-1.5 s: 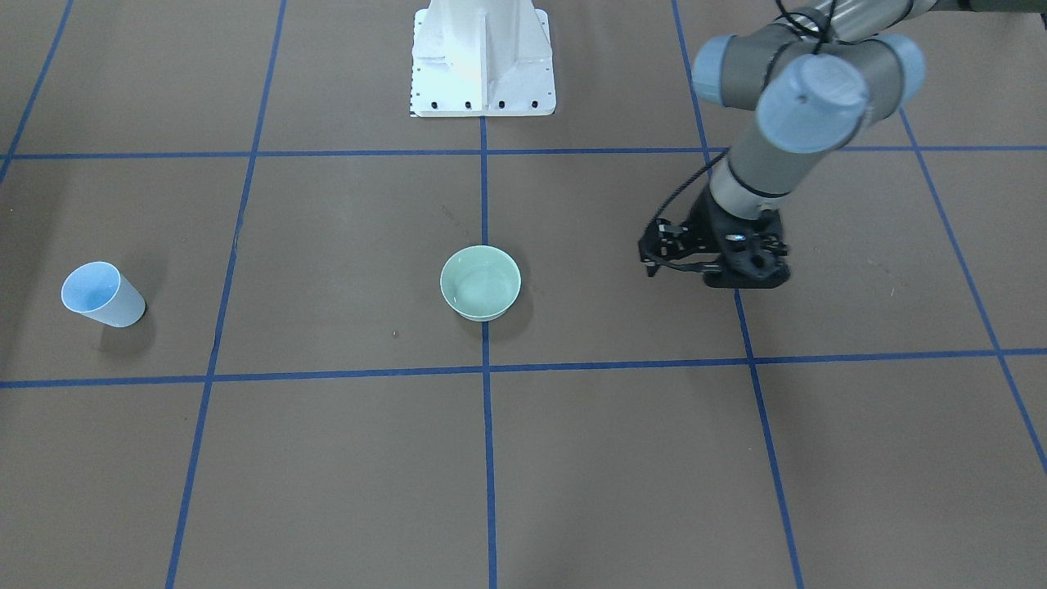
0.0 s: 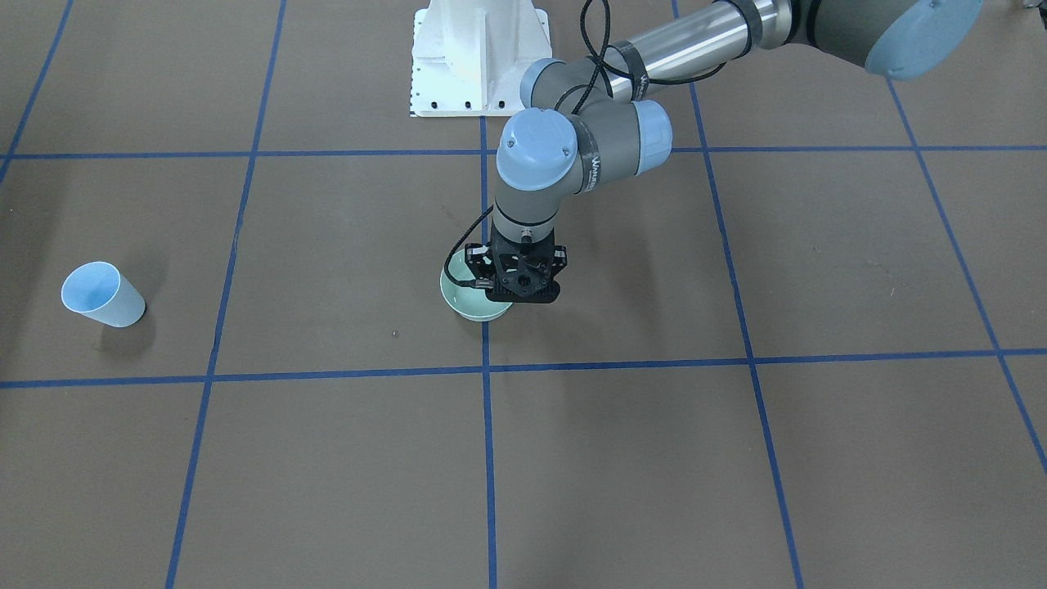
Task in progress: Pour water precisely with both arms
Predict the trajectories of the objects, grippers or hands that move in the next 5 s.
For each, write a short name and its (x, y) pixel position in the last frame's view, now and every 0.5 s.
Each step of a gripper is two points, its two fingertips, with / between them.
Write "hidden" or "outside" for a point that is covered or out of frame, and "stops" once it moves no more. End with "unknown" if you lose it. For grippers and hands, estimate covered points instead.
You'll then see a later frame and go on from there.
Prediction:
pale green bowl: (481, 283) (503, 279) (525, 275) (576, 268) (718, 254) (836, 242) (888, 240) (888, 254) (887, 268) (869, 272) (857, 274)
robot's left gripper: (517, 283)/(486, 282) (503, 283)/(502, 283) (507, 281)/(505, 281) (603, 262)/(602, 262) (753, 250)/(752, 250) (874, 244)/(873, 244) (924, 243)/(923, 242) (922, 252)/(921, 252) (917, 271)/(915, 271) (895, 270)/(893, 269) (880, 269)/(873, 268)

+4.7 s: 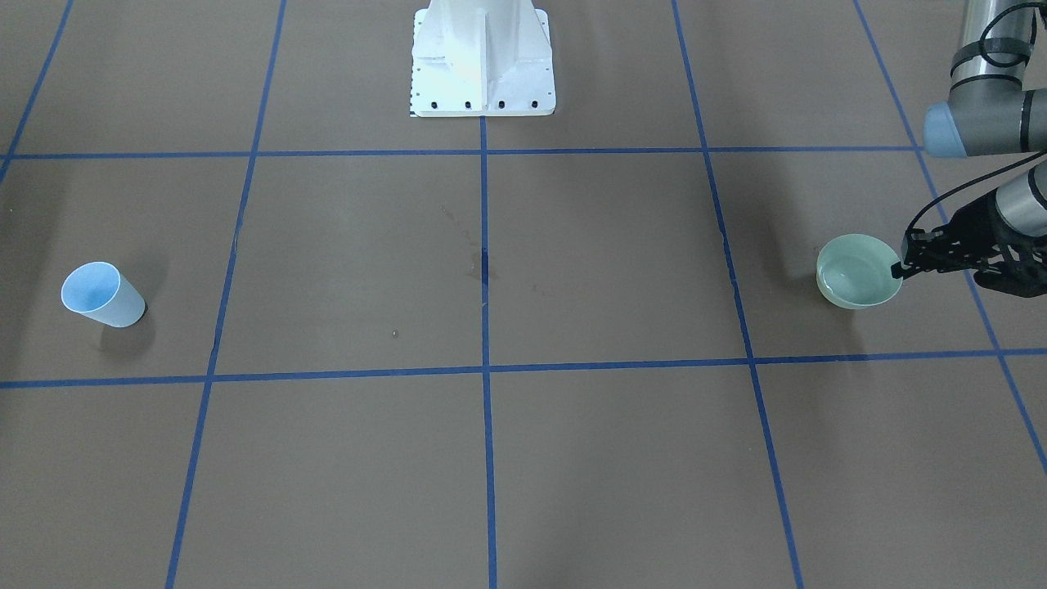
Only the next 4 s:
robot's left gripper: (885, 269)/(883, 269) (883, 270)/(867, 266) (901, 264)/(865, 254) (984, 253)/(939, 241) outside outside outside outside outside

